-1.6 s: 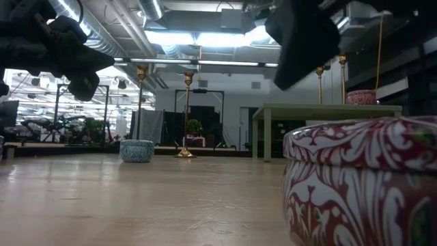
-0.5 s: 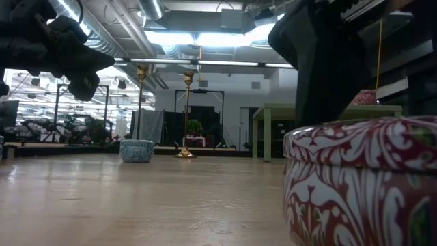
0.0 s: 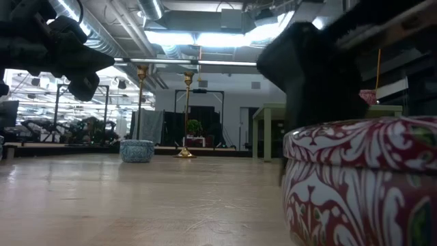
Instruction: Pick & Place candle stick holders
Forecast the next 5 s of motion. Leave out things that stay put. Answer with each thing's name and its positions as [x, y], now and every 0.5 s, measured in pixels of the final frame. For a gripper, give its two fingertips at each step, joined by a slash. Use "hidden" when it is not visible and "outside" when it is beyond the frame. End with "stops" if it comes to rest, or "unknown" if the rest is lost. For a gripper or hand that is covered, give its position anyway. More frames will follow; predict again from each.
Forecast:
red and white patterned round tin: [369, 184] [319, 132] [269, 80] [224, 34] [222, 24] [249, 36] [270, 57] [293, 69] [318, 78] [330, 92] [329, 97]
robot's right gripper: outside/[294, 193] outside/[314, 200] [314, 85]/[264, 138] [221, 17]/[214, 62] [217, 17]/[217, 42] [247, 27]/[250, 44] [262, 56]/[272, 64] [286, 70]/[301, 74] [309, 80]/[328, 81] [319, 98]/[337, 97] [317, 101]/[335, 101]

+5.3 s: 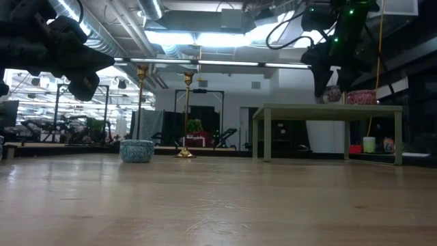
robot's left gripper: [113, 62]/[113, 62] [113, 62]/[113, 62] [113, 62]/[113, 62] [113, 62]/[113, 62] [113, 62]/[113, 62] [113, 62]/[113, 62] [113, 62]/[113, 62] [113, 62]/[113, 62] [120, 62]/[120, 62] [122, 58]/[122, 58] [125, 87]/[125, 86]
robot's right gripper: [317, 97]/[335, 97] [314, 96]/[335, 97] [309, 76]/[330, 82] [302, 57]/[320, 71] [288, 40]/[297, 64] [234, 26]/[235, 56] outside/[175, 36] outside/[148, 25] outside/[158, 37] [133, 17]/[165, 50] [162, 53]/[177, 75]

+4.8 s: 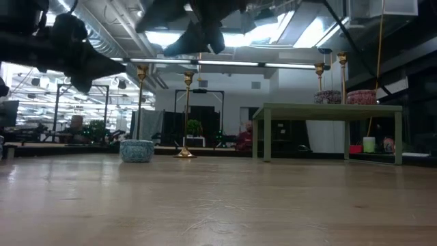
tall gold candlestick holder: [140, 112] [140, 112] [140, 112] [140, 112] [144, 107] [163, 71] [188, 39] [227, 32] [259, 44] [279, 58] [278, 69]
robot's left gripper: [125, 71]/[125, 71] [124, 85]/[128, 86] [131, 103]/[139, 104] [142, 110]/[148, 110] [149, 105]/[150, 105] [171, 59]/[172, 59] [191, 32]/[192, 32] [234, 25]/[234, 25] [268, 31]/[268, 31] [281, 51]/[281, 51] [288, 59]/[288, 59]
robot's right gripper: [141, 36]/[166, 57] [170, 55]/[180, 75] [175, 63]/[184, 79] [183, 66]/[190, 84] [190, 70]/[195, 89] [202, 70]/[208, 89] [243, 58]/[234, 82] [283, 12]/[268, 49] [298, 1]/[279, 40] [298, 14]/[282, 48] [329, 20]/[302, 53]

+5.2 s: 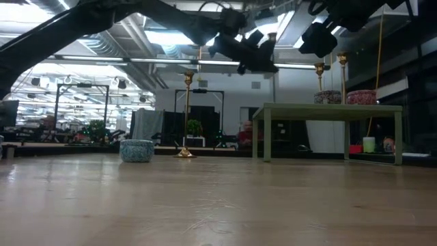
robot's left gripper: [277, 70]/[278, 70] [273, 70]/[273, 70] [272, 72]/[273, 71] [268, 67]/[273, 65] [245, 59]/[249, 56] [215, 48]/[217, 43] [183, 67]/[186, 64] [174, 101]/[178, 99] [175, 108]/[178, 106] [176, 106]/[180, 104] [177, 106]/[181, 103]
robot's right gripper: [330, 21]/[301, 52] [329, 23]/[301, 54] [322, 29]/[298, 57] [319, 33]/[296, 59] [317, 35]/[297, 60] [313, 38]/[295, 61] [311, 37]/[294, 60] [309, 39]/[293, 61] [307, 39]/[293, 62] [285, 52]/[286, 57] [268, 38]/[284, 42]

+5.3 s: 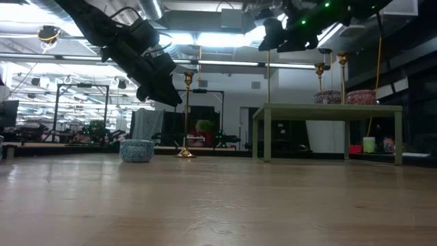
tall gold candlestick holder: [269, 75] [269, 75] [269, 75] [270, 75] [272, 74] [280, 67] [293, 68] [298, 74] stops
robot's right gripper: [260, 50]/[277, 52] [263, 55]/[280, 57] [258, 63]/[272, 65] [263, 64]/[269, 64] [269, 66]/[270, 66] [278, 50]/[279, 50] [290, 60]/[290, 60] [296, 63]/[297, 63] [295, 66]/[296, 66] [291, 66]/[295, 67] [284, 67]/[296, 68]

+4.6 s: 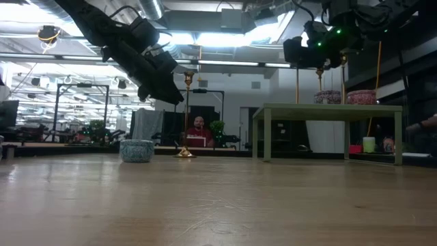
robot's right gripper: [290, 66]/[296, 67] [282, 66]/[294, 67] [288, 65]/[301, 63] [291, 65]/[299, 64] [295, 64]/[296, 64] [293, 60]/[295, 60] [293, 67]/[295, 67] [290, 70]/[297, 70] [290, 71]/[304, 72] [297, 67]/[311, 71] [297, 74]/[312, 79]

